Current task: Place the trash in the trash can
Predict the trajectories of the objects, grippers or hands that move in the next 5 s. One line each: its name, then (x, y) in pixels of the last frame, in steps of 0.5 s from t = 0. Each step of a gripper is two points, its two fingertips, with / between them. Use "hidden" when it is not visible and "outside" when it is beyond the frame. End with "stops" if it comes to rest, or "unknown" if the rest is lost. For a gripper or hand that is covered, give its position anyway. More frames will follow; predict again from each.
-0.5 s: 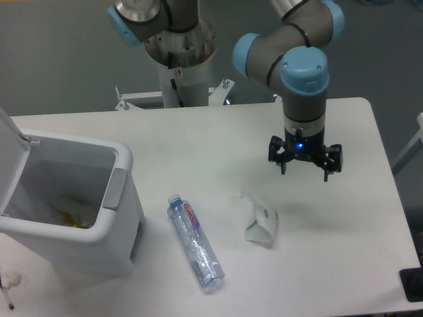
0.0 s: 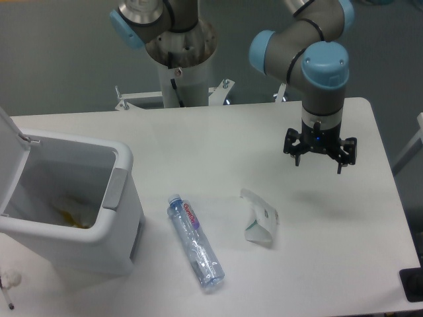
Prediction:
white and green wrapper: (261, 220) (261, 220) (261, 220) (242, 219) (209, 216) (175, 214) (141, 213) (106, 212) (75, 212) stops
gripper: (339, 169)/(300, 162) (328, 187)/(289, 183) (289, 204)/(252, 198) (271, 214)/(253, 211) (271, 223)/(271, 223) (224, 232)/(224, 232) (124, 194)/(124, 194) (103, 186)/(54, 160) (159, 206)/(109, 188) (262, 260)/(220, 261) (241, 247)/(204, 251)

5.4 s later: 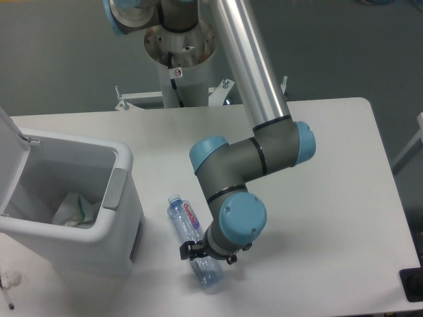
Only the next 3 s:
white and green wrapper: (75, 212) (75, 212) (75, 212) (75, 212) hidden (75, 212) (66, 209)
clear plastic bottle: (196, 242) (194, 240) (199, 254) (180, 255) (114, 228) (59, 191) (93, 203)
gripper: (227, 249)/(192, 254) (226, 262)/(201, 268) (216, 266)/(206, 269) (206, 285)/(191, 284) (128, 226)/(109, 218) (68, 195)/(28, 172) (82, 188)/(21, 153)

